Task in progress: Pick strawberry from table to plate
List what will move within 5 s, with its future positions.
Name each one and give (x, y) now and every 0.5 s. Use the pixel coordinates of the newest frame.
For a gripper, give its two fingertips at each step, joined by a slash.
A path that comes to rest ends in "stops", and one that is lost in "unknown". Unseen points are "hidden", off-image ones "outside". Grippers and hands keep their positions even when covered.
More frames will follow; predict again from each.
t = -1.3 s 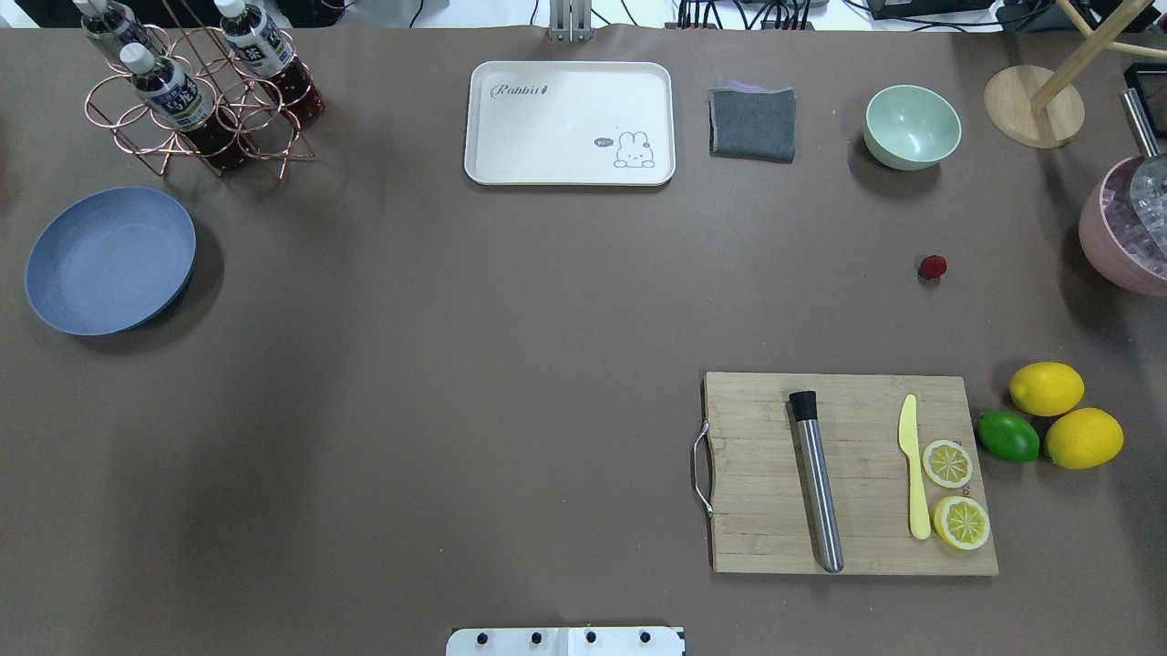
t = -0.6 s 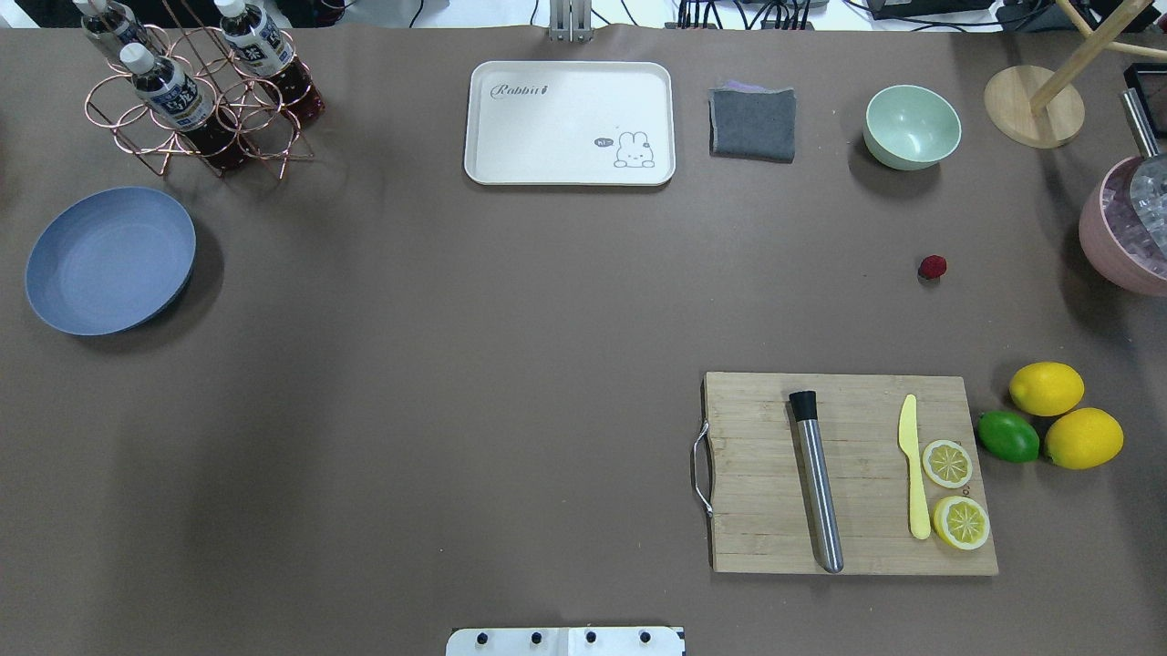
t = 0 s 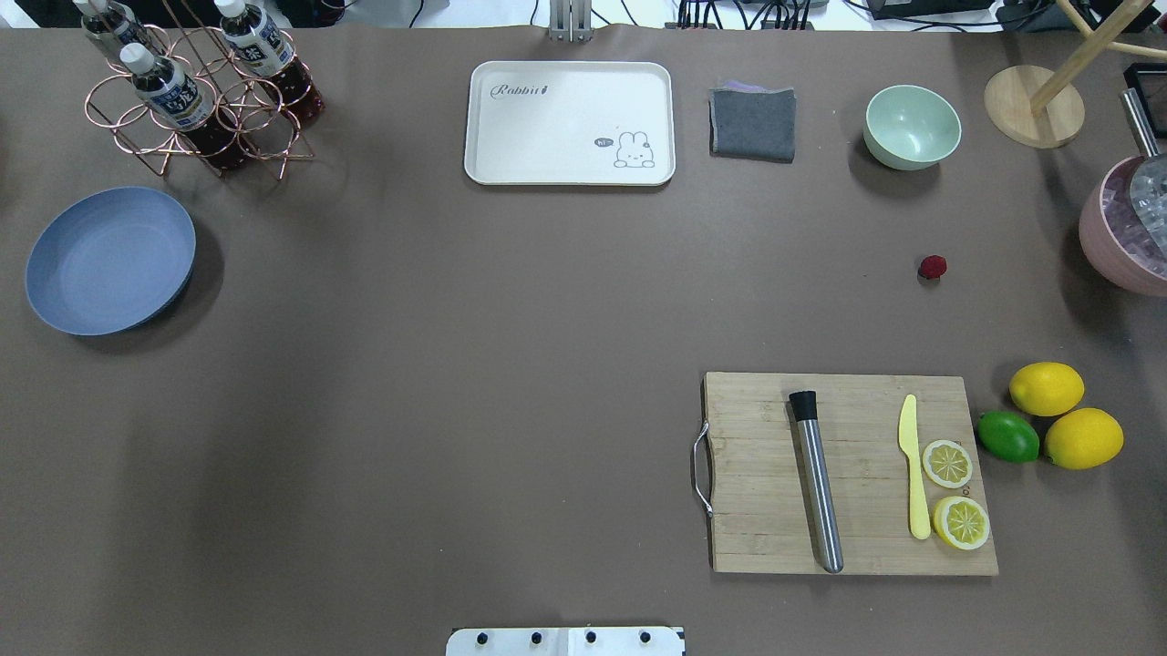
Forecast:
blue plate: (109, 261) (109, 261) (109, 261) (109, 261) (109, 261) (109, 261) (116, 265) (125, 273) (166, 233) (286, 233) (441, 280)
robot's left gripper: outside outside outside outside (4, 243)/(55, 257) (8, 252)/(54, 264) (21, 258)/(56, 265) (46, 257)/(49, 257) (82, 221)/(84, 221) (195, 233)/(198, 232) (367, 297)/(369, 296)
robot's right gripper: outside outside outside outside outside outside (1165, 307)/outside (1164, 302)/outside (1131, 254)/outside (997, 221)/(1058, 219) (908, 239)/(970, 235)

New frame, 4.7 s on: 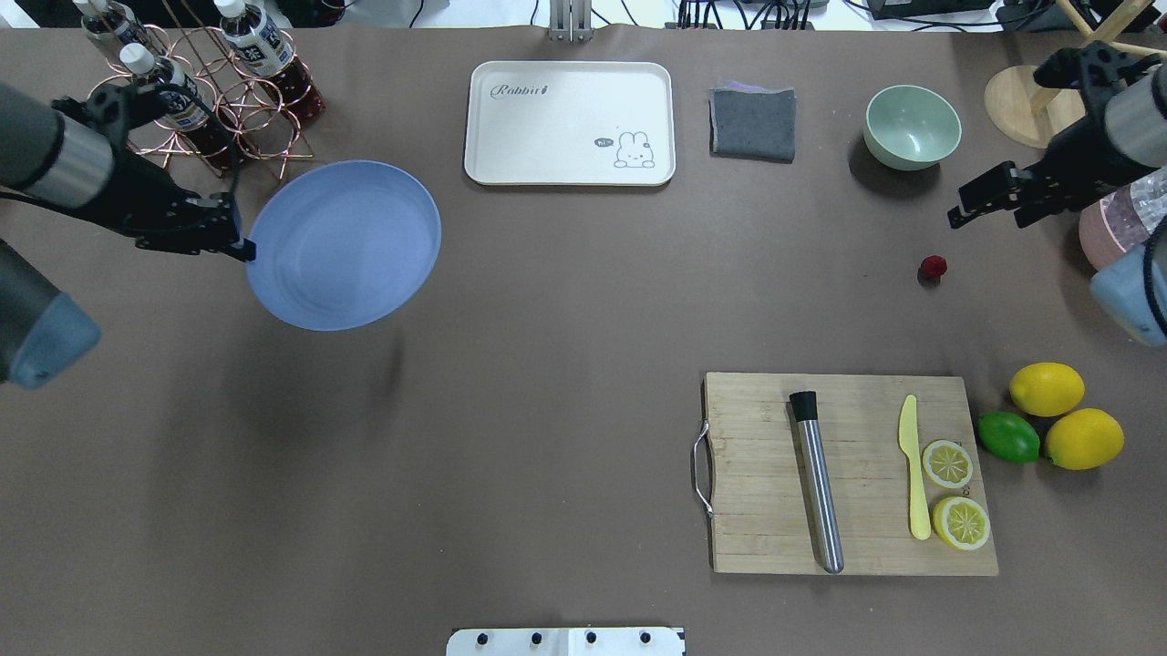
blue plate: (343, 244) (485, 296) (520, 319) (516, 337) stops
red strawberry: (932, 268) (932, 268) (932, 268) (923, 266) (834, 260) (661, 317) (505, 334) (470, 333) stops
robot's left gripper: (252, 254)/(255, 253) (398, 311)/(400, 311) (426, 334)/(429, 334) (426, 337)/(431, 336) (368, 318)/(419, 303) (285, 283)/(338, 272) (249, 269)/(303, 258) (225, 257)/(279, 247) (102, 225)/(157, 223) outside outside
robot's right gripper: (948, 224)/(1010, 222) (911, 245)/(970, 240) (912, 267)/(963, 260) (911, 268)/(932, 265) (822, 256)/(844, 255) (651, 314)/(675, 316) (563, 342)/(606, 350) (689, 282)/(756, 289) (921, 251)/(988, 244) outside outside

